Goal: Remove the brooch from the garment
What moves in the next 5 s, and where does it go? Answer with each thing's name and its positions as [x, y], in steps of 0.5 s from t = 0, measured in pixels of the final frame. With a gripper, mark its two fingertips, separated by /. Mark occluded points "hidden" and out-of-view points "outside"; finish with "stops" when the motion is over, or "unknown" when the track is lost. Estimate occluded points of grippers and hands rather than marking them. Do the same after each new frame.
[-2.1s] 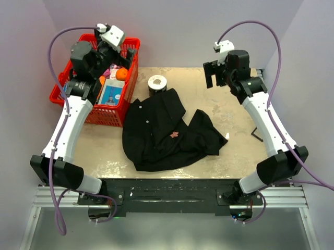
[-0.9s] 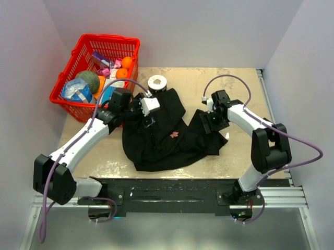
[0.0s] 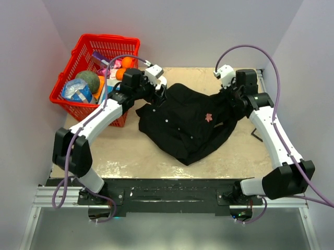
black buttoned shirt: [188, 121] [189, 121] [189, 121] [189, 121] [190, 123] [190, 107] [188, 78] [192, 68] [199, 73] [191, 97] [181, 117]
pink leaf brooch: [209, 118] [211, 118] [211, 117] [212, 118] [212, 118] [210, 102] [211, 71] [223, 57] [233, 58] [227, 77] [209, 93]
black roll with white top: [158, 86] [158, 86] [158, 85] [156, 77] [155, 75] [155, 75] hidden hidden hidden hidden [155, 76]
robot's left gripper: [154, 89]/[166, 99] [153, 94]/[162, 99] [158, 95]/[158, 95] [161, 85]/[166, 88] [175, 99]/[177, 101] [168, 89]/[168, 89] [140, 39]/[140, 39] [131, 37]/[131, 37] [101, 26]/[101, 26] [117, 46]/[117, 46] [146, 86]/[146, 86]
robot's right gripper: [232, 95]/[232, 95] [239, 93]/[239, 93] [238, 90]/[238, 90] [237, 90]/[237, 90] [238, 89]/[238, 89] [242, 84]/[242, 84] [256, 40]/[256, 40] [287, 22]/[287, 22] outside [302, 22]/[302, 22] [235, 61]/[235, 61]

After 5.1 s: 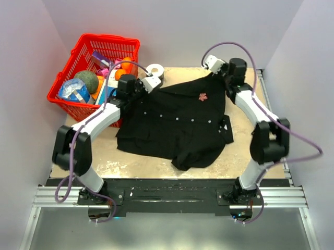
black buttoned shirt: [177, 122] [178, 123] [179, 123] [180, 123] [186, 120] [188, 119] [188, 121] [185, 125] [183, 129] [180, 130] [180, 130]
pink leaf brooch: [203, 97] [201, 101] [202, 104] [202, 104] [204, 100] [205, 98] [203, 98] [199, 101] [195, 104] stops
robot's left gripper: [146, 90]/[146, 90] [138, 80]/[147, 89] [137, 129]/[140, 137] [135, 137]/[137, 143] [139, 139]/[141, 144] [150, 136]/[152, 142] [144, 142]/[145, 146] [137, 144]/[137, 148] [126, 153]/[126, 157] [145, 119]/[146, 128] [161, 104]/[164, 112]
robot's right gripper: [228, 67]/[228, 67] [228, 70]/[241, 60] [228, 111]/[235, 103] [230, 132]/[232, 130] [241, 126]/[243, 124] [244, 102]/[248, 98] [226, 135]/[234, 126] [229, 150]/[235, 142] [236, 161]/[240, 153] [228, 114]/[237, 104] [211, 79]/[226, 77]

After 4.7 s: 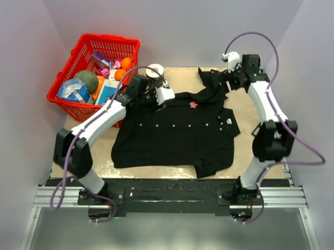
pink leaf brooch: [194, 105] [194, 105] [194, 105] [194, 105] [194, 105] [194, 105] [196, 106] [200, 108] stops
robot's left gripper: [157, 101]/[160, 110] [161, 107]/[164, 114] [163, 112]/[166, 119] [162, 117]/[164, 124] [160, 116]/[162, 123] [155, 112]/[157, 119] [149, 115]/[152, 121] [140, 128]/[143, 135] [138, 127]/[142, 134] [147, 100]/[151, 104] [144, 96]/[147, 101]
robot's right gripper: [222, 88]/[236, 81] [207, 83]/[221, 83] [209, 70]/[210, 70] [210, 59]/[210, 59] [226, 64]/[242, 66] [220, 103]/[229, 103] [226, 117]/[235, 115] [237, 119]/[246, 115] [234, 112]/[243, 107] [212, 108]/[218, 104] [217, 115]/[224, 112]

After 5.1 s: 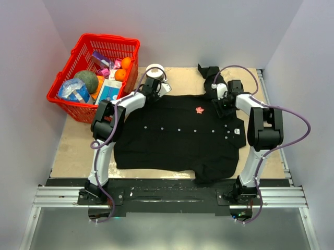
pink leaf brooch: [200, 110] [201, 110] [201, 110] [201, 110] hidden hidden hidden [202, 102] [202, 102] stops
robot's left gripper: [145, 96]/[148, 100] [158, 94]/[162, 100] [161, 104]/[165, 110] [160, 107]/[164, 113] [159, 107]/[163, 113] [159, 108]/[163, 114] [159, 110]/[163, 115] [162, 111]/[165, 117] [171, 104]/[175, 108] [174, 101]/[179, 105] [165, 114]/[170, 118]
robot's right gripper: [219, 116]/[226, 113] [211, 109]/[218, 103] [201, 113]/[206, 105] [200, 112]/[204, 103] [200, 112]/[204, 103] [200, 106]/[204, 97] [203, 101]/[205, 98] [205, 98]/[205, 98] [202, 102]/[207, 99] stops

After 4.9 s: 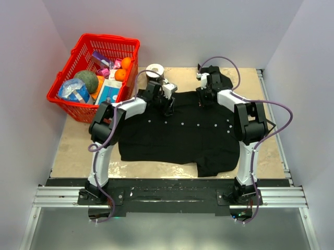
robot's left gripper: [169, 110]/[173, 113] [163, 117]/[167, 121] [164, 112]/[169, 116] stops
robot's right gripper: [201, 103]/[207, 101] [201, 104]/[203, 103] [199, 106]/[201, 106] [196, 106]/[202, 103] [194, 108]/[200, 105] [195, 107]/[201, 105] [196, 106]/[202, 104] [198, 107]/[204, 104] [196, 107]/[203, 104] [199, 107]/[205, 105] [195, 110]/[200, 109]

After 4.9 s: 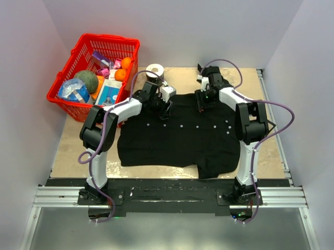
pink leaf brooch: [201, 109] [196, 110] [196, 110] [194, 110] [192, 109] [192, 109] [192, 109] [191, 110] [190, 110] [189, 109] [189, 106]
robot's left gripper: [165, 112]/[170, 117] [171, 108]/[176, 112] [183, 99]/[188, 102] [183, 109]/[188, 112] [178, 113]/[183, 116] [178, 113]/[183, 116] [177, 113]/[183, 116] [177, 113]/[182, 116] [177, 113]/[182, 115] [176, 112]/[182, 115] [177, 110]/[181, 112]
robot's right gripper: [196, 109]/[202, 108] [197, 107]/[201, 106] [196, 104]/[201, 103] [196, 111]/[202, 110] [193, 110]/[199, 109] [193, 109]/[198, 109] [192, 105]/[197, 104] [192, 108]/[196, 108] [191, 110]/[194, 110] [192, 110]/[192, 110] [193, 105]/[193, 105]

